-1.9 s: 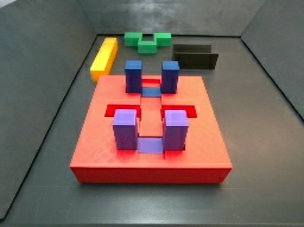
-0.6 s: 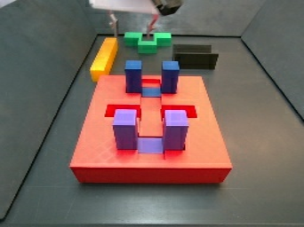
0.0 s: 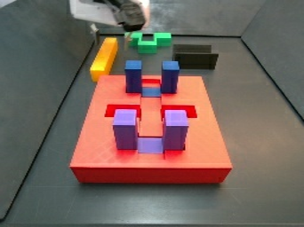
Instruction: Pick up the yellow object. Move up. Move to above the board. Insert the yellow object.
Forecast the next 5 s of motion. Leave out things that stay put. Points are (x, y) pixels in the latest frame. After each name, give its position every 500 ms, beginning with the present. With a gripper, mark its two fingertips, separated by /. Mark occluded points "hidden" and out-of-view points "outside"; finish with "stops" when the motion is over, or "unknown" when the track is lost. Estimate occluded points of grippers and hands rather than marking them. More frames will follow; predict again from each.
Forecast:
yellow bar: (105, 58) (105, 58) (105, 58) (104, 58) (103, 58) (101, 57) (100, 52) (99, 45) (98, 37) hidden hidden
gripper: (126, 48)/(99, 43) (119, 54)/(93, 49) (120, 59)/(94, 56) (118, 62)/(92, 59) (109, 61)/(97, 60) (110, 60)/(98, 59) (110, 61)/(98, 60) (108, 62)/(96, 60) (106, 41)/(94, 40) outside outside

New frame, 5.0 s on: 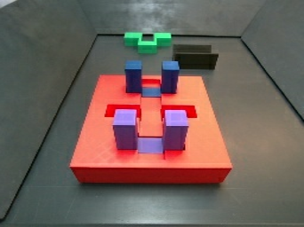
yellow bar: hidden hidden hidden hidden (180, 12) (175, 54) (169, 67) (168, 68) (165, 71) (162, 74) (155, 79)
gripper: outside outside outside outside (191, 8)/(163, 8) (185, 58)/(160, 56) (176, 77)/(153, 75) (175, 68)/(152, 67) (173, 71)/(149, 71) (170, 73)/(147, 72) (161, 79)/(138, 78)

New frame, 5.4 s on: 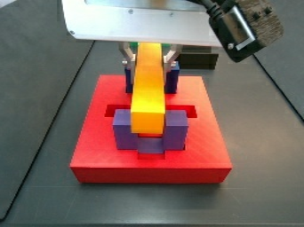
yellow bar: (149, 84) (154, 81) (160, 80) (165, 79) (162, 75) (157, 77) (155, 82) (152, 85) (154, 86) (160, 88) (157, 89)
gripper: (160, 81)/(136, 80) (165, 78)/(141, 77) (167, 78)/(144, 77) (173, 81)/(151, 80) (170, 70)/(148, 69) (167, 76)/(145, 75) (165, 80)/(143, 79) (162, 82)/(140, 81) (162, 83)/(140, 82) (170, 84)/(147, 84) (167, 84)/(144, 83)

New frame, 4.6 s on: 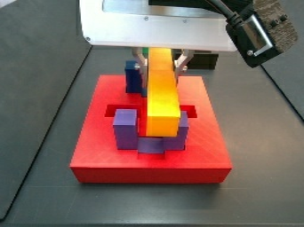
yellow bar: (161, 88) (156, 89) (151, 90) (149, 91) (152, 92) (155, 94) (157, 96) (156, 101) (155, 106) (155, 110) (154, 113)
gripper: (170, 85)/(147, 84) (166, 84)/(143, 83) (159, 86)/(136, 84) (159, 87)/(136, 85) (161, 87)/(139, 86) (163, 87)/(141, 87) (168, 89)/(145, 88) (165, 93)/(143, 91) (165, 96)/(143, 94) (164, 106)/(143, 105) (163, 108)/(142, 106)

